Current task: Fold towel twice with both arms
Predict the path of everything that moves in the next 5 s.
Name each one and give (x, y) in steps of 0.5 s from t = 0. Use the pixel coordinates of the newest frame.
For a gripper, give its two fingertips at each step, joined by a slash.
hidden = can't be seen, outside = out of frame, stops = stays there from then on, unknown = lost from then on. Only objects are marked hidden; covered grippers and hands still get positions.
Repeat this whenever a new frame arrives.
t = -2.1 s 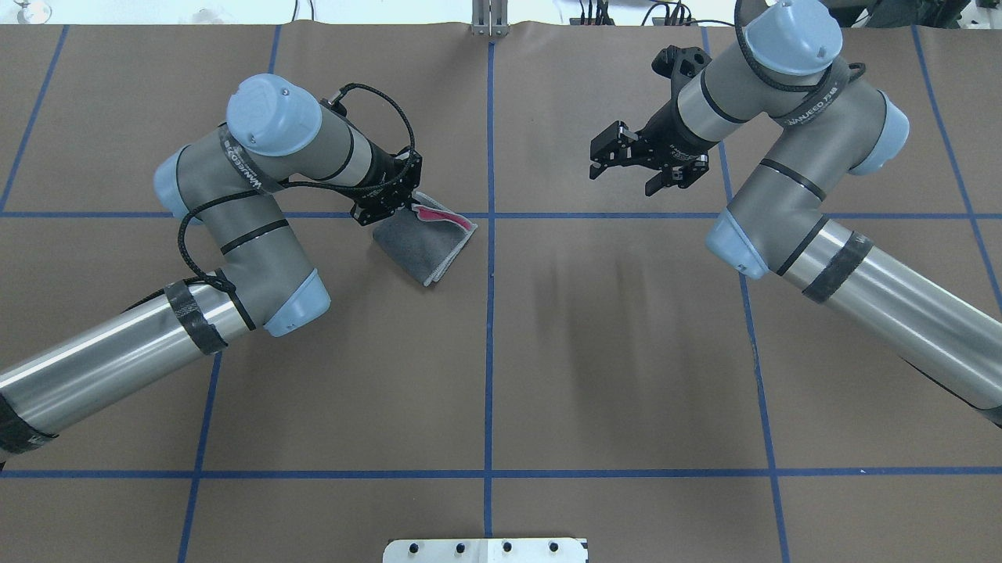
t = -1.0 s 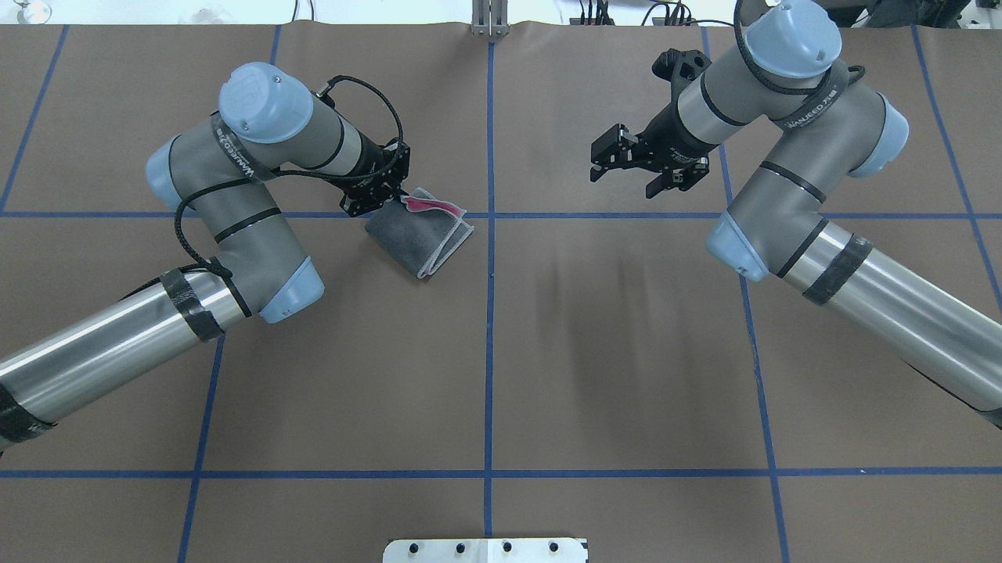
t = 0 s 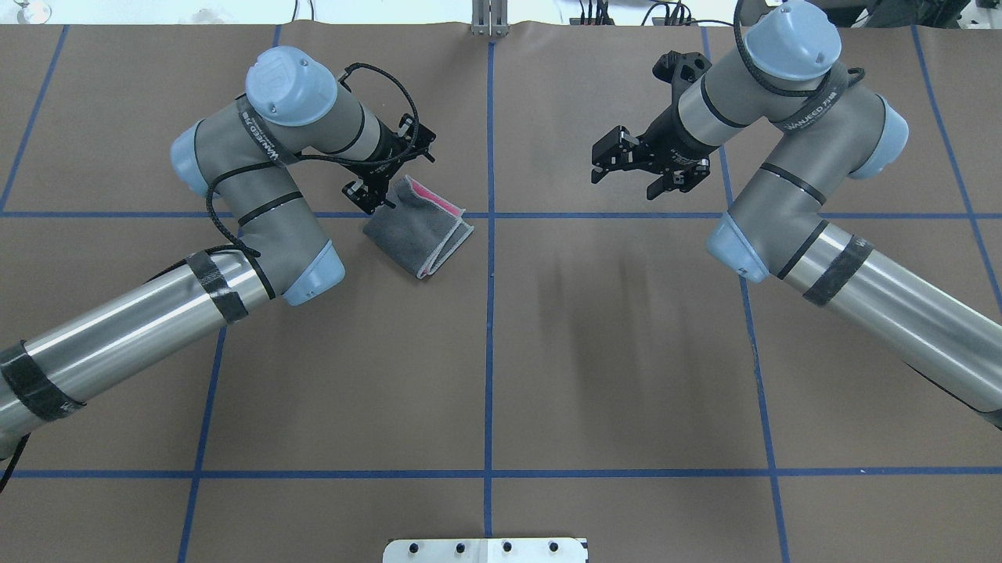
robot's left gripper: (393, 204)/(429, 162) (395, 205)/(431, 165) (406, 201)/(441, 161) (413, 195)/(447, 155) (424, 185)/(458, 145) (427, 162)/(463, 122) (396, 121)/(438, 83) (284, 77)/(346, 57) (98, 68)/(171, 68) outside outside
robot's right gripper: (595, 179)/(646, 194) (596, 178)/(647, 193) (599, 172)/(650, 188) (603, 168)/(654, 184) (604, 166)/(655, 182) (614, 153)/(665, 170) (671, 124)/(725, 134) (767, 112)/(827, 104) (906, 100)/(966, 86) (988, 96)/outside outside

